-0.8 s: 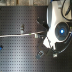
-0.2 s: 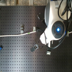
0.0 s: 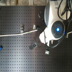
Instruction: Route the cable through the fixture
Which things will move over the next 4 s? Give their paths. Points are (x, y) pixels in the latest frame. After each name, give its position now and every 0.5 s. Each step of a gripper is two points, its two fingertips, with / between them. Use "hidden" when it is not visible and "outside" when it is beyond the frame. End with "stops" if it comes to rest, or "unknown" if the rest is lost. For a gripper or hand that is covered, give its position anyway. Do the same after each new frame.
robot's right gripper: (48, 32)/(48, 32) (46, 30)/(47, 30) (43, 29)/(43, 29) (41, 29)/(41, 29) (41, 29)/(41, 29) (40, 29)/(40, 29) (39, 31)/(39, 31) (39, 33)/(40, 33) (41, 32)/(42, 32)

